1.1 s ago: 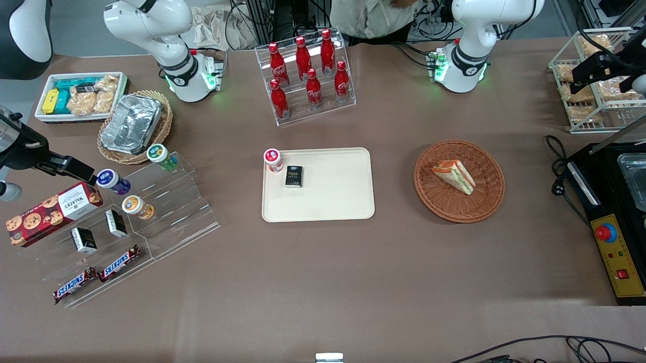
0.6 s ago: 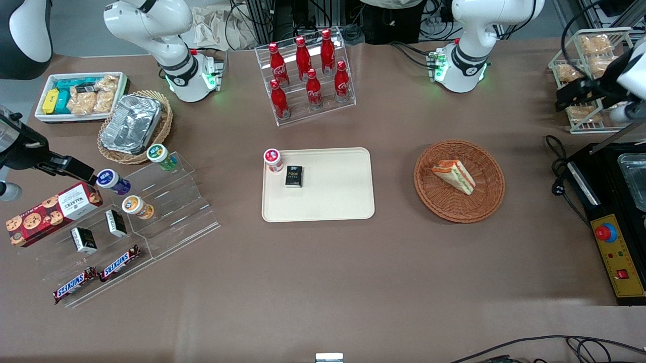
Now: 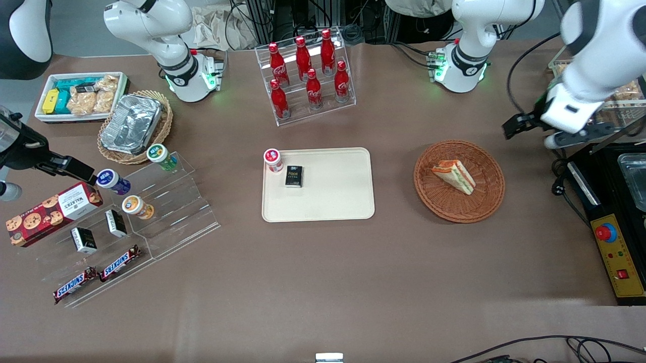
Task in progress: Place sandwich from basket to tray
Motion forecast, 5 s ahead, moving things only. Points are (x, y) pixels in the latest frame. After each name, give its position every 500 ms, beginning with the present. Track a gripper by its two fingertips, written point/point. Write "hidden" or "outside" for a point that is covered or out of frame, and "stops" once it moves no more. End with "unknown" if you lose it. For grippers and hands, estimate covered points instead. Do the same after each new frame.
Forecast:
wrapped triangular sandwich: (455, 175) (455, 175) (455, 175) (456, 176) (458, 176) (465, 172) (477, 163) (452, 166) (422, 169) (392, 173) (379, 178)
gripper: (508, 136)/(541, 128) (477, 155)/(501, 140) (464, 172)/(479, 152) (452, 177)/(465, 155) (455, 177)/(462, 165) (469, 173)/(471, 168) (482, 162)/(484, 158) (467, 153)/(471, 150) (435, 151)/(439, 148) (391, 159)/(396, 158) (363, 165)/(368, 165)

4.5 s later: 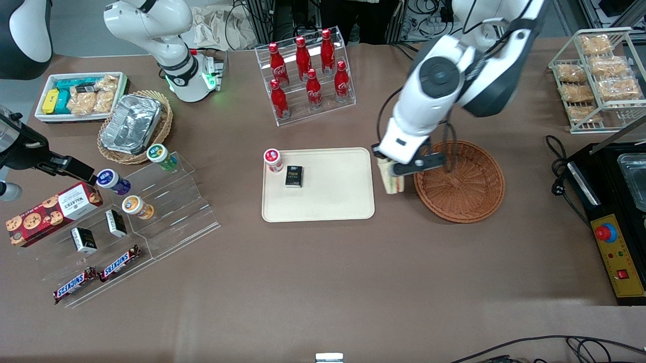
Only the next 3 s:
wrapped triangular sandwich: (391, 173) (379, 179) (367, 184) (355, 189) stops
gripper: (389, 159)/(393, 158) (362, 166)/(367, 166) (353, 176)/(357, 175) (350, 181)/(366, 179) (389, 185)/(421, 180) (443, 177)/(479, 172) (499, 152)/(541, 150)

